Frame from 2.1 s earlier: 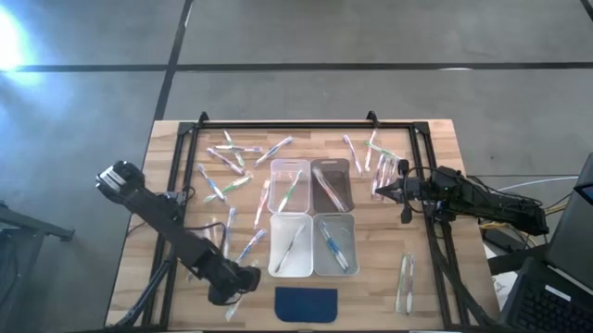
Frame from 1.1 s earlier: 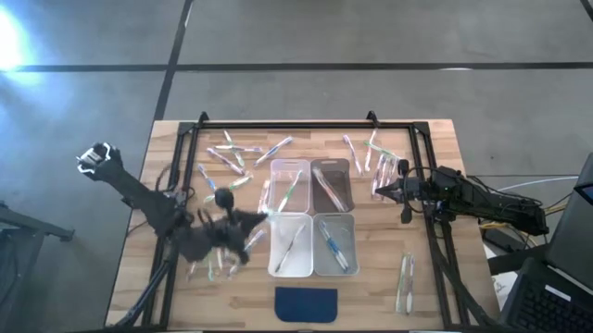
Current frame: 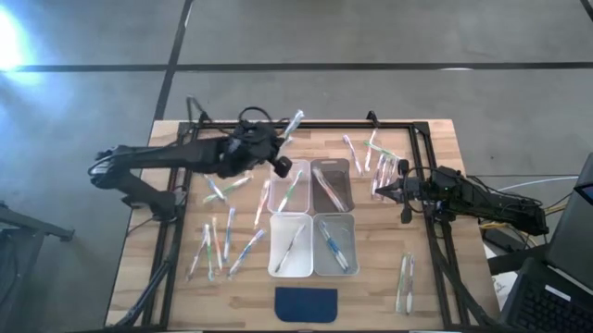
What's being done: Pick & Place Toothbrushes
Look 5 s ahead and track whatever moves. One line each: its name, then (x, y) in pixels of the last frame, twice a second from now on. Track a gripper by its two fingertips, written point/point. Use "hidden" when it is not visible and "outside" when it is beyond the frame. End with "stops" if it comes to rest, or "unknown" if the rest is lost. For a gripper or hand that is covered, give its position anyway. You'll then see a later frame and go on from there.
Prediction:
green wrapped toothbrush: (286, 135) (288, 150) (290, 164) (292, 179) (292, 183) (293, 187) stops
robot's left gripper: (282, 138)/(282, 138) (289, 158)/(289, 158) (287, 167)/(287, 167) (286, 181)/(286, 181) (287, 189)/(287, 189) (286, 191)/(286, 191) (286, 191)/(286, 191) (286, 191)/(290, 193) (289, 193)/(295, 197) (284, 188)/(289, 194) (256, 167)/(258, 176)

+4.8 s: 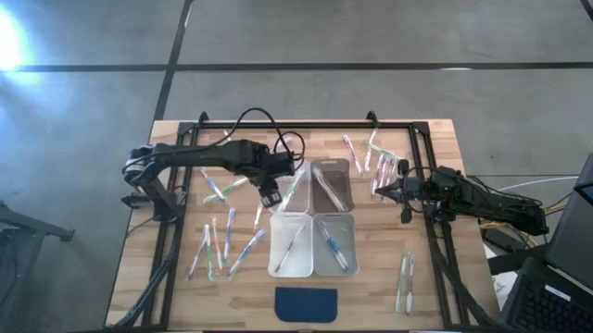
gray wrapped toothbrush: hidden hidden (238, 149) (238, 149) (238, 149) (238, 149) (238, 149) (237, 148) (240, 143) (245, 135) (263, 147)
robot's left gripper: (267, 176)/(270, 184) (250, 156)/(250, 165) (231, 143)/(232, 151) (227, 136)/(228, 144) (226, 141)/(226, 148) (226, 146)/(226, 153) (228, 145)/(228, 152) (227, 149)/(227, 150) (222, 140)/(223, 141) (236, 141)/(237, 142) (258, 160)/(259, 162)

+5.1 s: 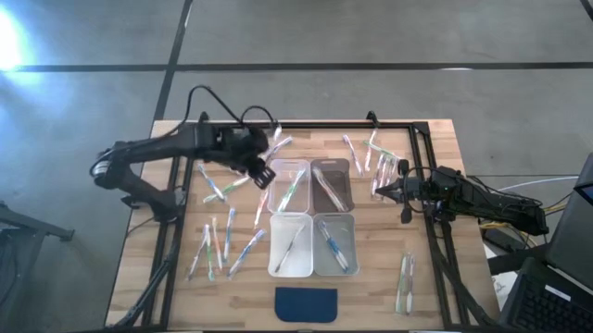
gray wrapped toothbrush: (267, 151) (287, 191) (299, 220) (299, 231) (297, 236) (294, 241) (293, 244) stops
robot's left gripper: (263, 166)/(264, 167) (282, 205)/(283, 207) (291, 233)/(292, 235) (295, 237)/(296, 238) (294, 249)/(295, 250) (286, 251)/(287, 252) (283, 250)/(284, 251) (283, 252)/(286, 254) (281, 252)/(288, 259) (280, 238)/(287, 247) (277, 211)/(282, 222)

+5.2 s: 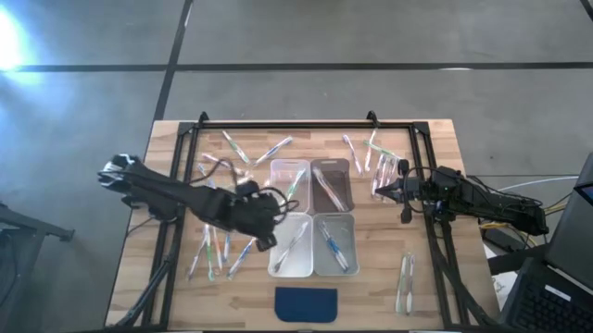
robot's left gripper: (272, 208)/(276, 218) (244, 185)/(248, 194) (228, 168)/(233, 176) (220, 148)/(226, 152) (232, 131)/(238, 135) (251, 126)/(255, 132) (264, 140)/(267, 145) (269, 139)/(273, 143) (272, 143)/(276, 147) stops

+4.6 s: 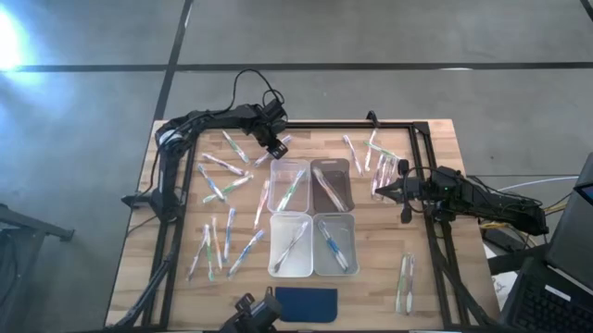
blue wrapped toothbrush: (272, 151) (274, 151) (273, 149) (279, 142) (284, 146) (278, 166) (274, 182) (280, 186) (283, 183) stops
robot's left gripper: (272, 146)/(275, 149) (272, 147)/(275, 151) (276, 145)/(276, 145) (278, 136)/(278, 136) (287, 143)/(287, 143) (279, 161)/(280, 162) (280, 186)/(280, 187) (291, 178)/(291, 179) stops
robot's right gripper: (375, 191)/(375, 191) (375, 191)/(375, 191) (375, 191)/(375, 191) (375, 191)/(375, 191) (375, 190)/(375, 189) (380, 182)/(380, 182) (367, 179)/(367, 179) (340, 191)/(339, 191) (315, 196)/(314, 188) (304, 194)/(302, 181) (287, 187)/(286, 175)

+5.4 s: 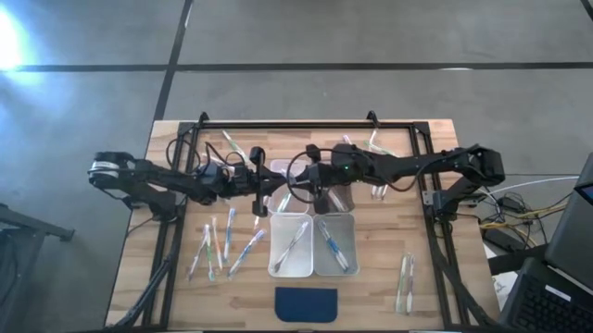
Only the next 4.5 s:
blue wrapped toothbrush: (284, 181) (297, 175) (310, 168) (326, 186) (333, 208) (333, 224) (332, 237) (333, 241) (335, 245) (335, 246)
robot's left gripper: (290, 176)/(290, 177) (291, 174)/(292, 183) (290, 165)/(294, 180) (283, 154)/(290, 167) (271, 148)/(278, 161) (268, 146)/(275, 159) stops
robot's right gripper: (289, 184)/(289, 183) (289, 184)/(289, 183) (317, 182)/(318, 181) (330, 204)/(330, 203) (339, 234)/(340, 233) (338, 251)/(339, 251) (343, 260)/(343, 260) stops

